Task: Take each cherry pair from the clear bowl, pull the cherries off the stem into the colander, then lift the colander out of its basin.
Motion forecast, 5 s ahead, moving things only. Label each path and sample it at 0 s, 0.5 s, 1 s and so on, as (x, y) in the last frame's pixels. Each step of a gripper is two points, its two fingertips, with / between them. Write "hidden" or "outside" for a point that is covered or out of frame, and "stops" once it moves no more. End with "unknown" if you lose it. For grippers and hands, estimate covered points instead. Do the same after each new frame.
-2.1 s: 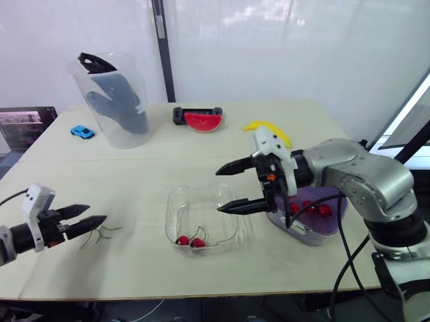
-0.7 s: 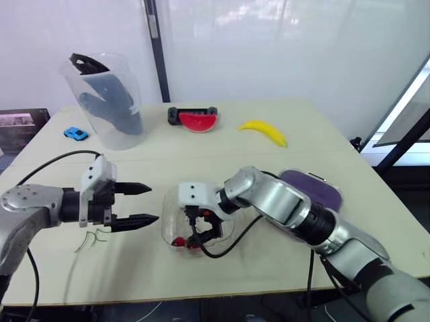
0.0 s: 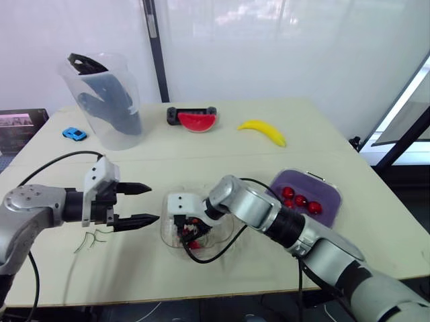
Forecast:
red cherry: (193, 244) (195, 242) (197, 238) (206, 229) (205, 229) (204, 229) (206, 229) (208, 228) (207, 220) (210, 183) (209, 159)
red cherry: (183, 234) (183, 231) (181, 228) (191, 222) (191, 223) (190, 223) (192, 222) (193, 221) (192, 217) (194, 184) (194, 166)
green forked cherry stem: (200, 231) (200, 228) (198, 223) (207, 217) (206, 217) (205, 217) (206, 217) (208, 216) (206, 208) (206, 171) (204, 149)
left gripper: (152, 189)/(160, 217) (153, 187)/(161, 215) (154, 185)/(162, 213) (154, 189)/(162, 215) (158, 188)/(166, 215) (161, 188)/(169, 214) (162, 188)/(169, 214) (162, 188)/(169, 214) (163, 186)/(171, 213) (172, 152)/(184, 172) (185, 127)/(199, 140)
right gripper: (179, 229)/(181, 242) (180, 231)/(187, 242) (181, 233)/(192, 242) (183, 212)/(199, 233) (181, 181)/(186, 214) (199, 204)/(193, 230) (205, 217)/(198, 237) (206, 223)/(201, 239) (204, 218)/(207, 229) (205, 179)/(210, 190) (202, 154)/(205, 164)

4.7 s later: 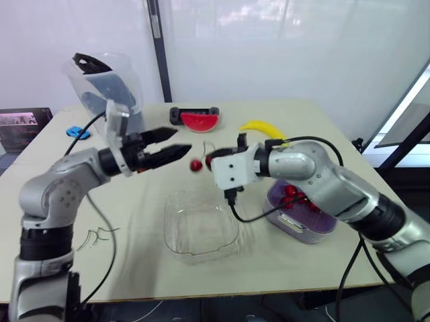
red cherry: (212, 162) (206, 158) (202, 159) (201, 159) (203, 161) (206, 166) (209, 171) (211, 172) (212, 173) (214, 173) (216, 173)
red cherry: (196, 165) (193, 166) (189, 167) (187, 167) (189, 168) (191, 172) (193, 175) (194, 176) (196, 176) stops
green forked cherry stem: (207, 150) (202, 148) (199, 149) (198, 148) (200, 150) (204, 153) (207, 157) (209, 158) (211, 158) (212, 158) (215, 158)
left gripper: (178, 130)/(192, 146) (189, 125)/(204, 137) (195, 131)/(206, 140) (198, 135)/(205, 140) (202, 137)/(207, 141) (207, 140)/(211, 143) (211, 144)/(215, 146) (214, 145)/(217, 147) (217, 145)/(220, 148) (218, 145)/(221, 148) (220, 145)/(223, 148)
right gripper: (207, 156)/(210, 168) (199, 153)/(201, 161) (196, 154)/(198, 163) (194, 154)/(197, 164) (200, 156)/(200, 167) (210, 159)/(204, 175) (220, 162)/(209, 182) (220, 165)/(208, 182) (217, 167)/(206, 181) (216, 168)/(206, 181) (215, 166)/(205, 177)

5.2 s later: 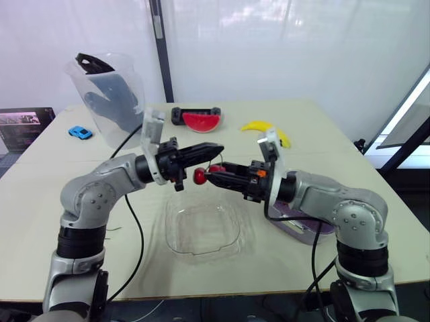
red cherry: (217, 172) (218, 172) (224, 204) (284, 189) (303, 200) (295, 208) (292, 206) stops
red cherry: (200, 176) (200, 172) (196, 178) (195, 178) (197, 177) (205, 172) (210, 169) (216, 170) (224, 183) (231, 201) (258, 208)
green forked cherry stem: (216, 158) (216, 158) (214, 166) (213, 165) (215, 163) (222, 157) (228, 154) (230, 154) (229, 156) (226, 160) (210, 165)
left gripper: (221, 145)/(224, 148) (221, 145)/(224, 148) (224, 149)/(228, 152) (223, 148)/(226, 151) (224, 147)/(228, 149) (231, 139)/(235, 141) (237, 135)/(240, 137) (238, 135)/(241, 138) (238, 138)/(241, 140) (237, 141)/(241, 144) (222, 147)/(225, 150)
right gripper: (214, 164)/(204, 175) (216, 166)/(205, 176) (221, 199)/(212, 210) (282, 184)/(274, 195) (308, 185)/(299, 204) (259, 175)/(255, 198) (216, 164)/(208, 181) (210, 166)/(202, 177) (214, 179)/(209, 189) (220, 199)/(216, 210) (243, 187)/(240, 203)

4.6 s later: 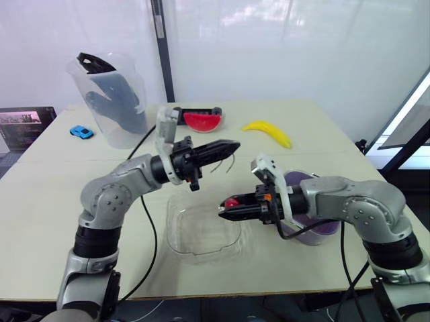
red cherry: (232, 205) (264, 208) (297, 212) (317, 215) (319, 215) (321, 215) (325, 218) stops
green forked cherry stem: (226, 161) (207, 166) (188, 171) (159, 189) (115, 225) (92, 233) (89, 231) stops
left gripper: (237, 142)/(241, 144) (218, 149)/(221, 151) (198, 155)/(202, 158) (168, 175)/(173, 178) (123, 214)/(127, 216) (98, 220)/(114, 221) (163, 157)/(174, 175) (212, 149)/(213, 175) (214, 158)/(215, 184) (206, 167)/(210, 192) (208, 164)/(212, 188)
right gripper: (222, 203)/(218, 214) (248, 182)/(245, 200) (274, 162)/(273, 187) (276, 150)/(276, 178) (240, 148)/(242, 176) (228, 144)/(228, 173) (269, 158)/(263, 184) (350, 210)/(333, 235) (337, 219)/(322, 242) (299, 215)/(288, 235) (296, 222)/(292, 229)

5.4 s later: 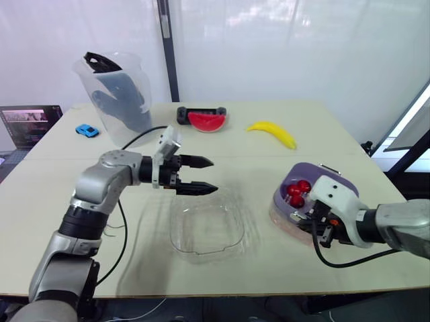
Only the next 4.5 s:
red cherry: (296, 201) (309, 187) (305, 179) (311, 188) (314, 191) (324, 190) (320, 164) (247, 164) (247, 170) (247, 174)
red cherry: hidden hidden (335, 191) hidden hidden hidden (331, 163) (258, 166) (258, 171) (259, 175)
purple colander: (316, 199) (325, 184) (318, 178) (315, 182) (315, 187) (319, 182) (314, 153) (243, 157) (243, 163) (244, 168)
left gripper: (214, 164)/(218, 188) (220, 165)/(225, 188) (220, 166)/(224, 190) (217, 167)/(221, 190) (216, 167)/(219, 190) (208, 165)/(213, 188) (187, 162)/(196, 182) (144, 180)/(161, 199) (141, 174)/(158, 192) (139, 169)/(157, 187)
right gripper: (300, 218)/(296, 225) (310, 207)/(307, 212) (304, 201)/(300, 205) (300, 203)/(297, 207) (301, 206)/(297, 211) (304, 202)/(301, 207) (305, 177)/(302, 184) (243, 174)/(241, 180) (277, 161)/(272, 174) (304, 150)/(297, 170)

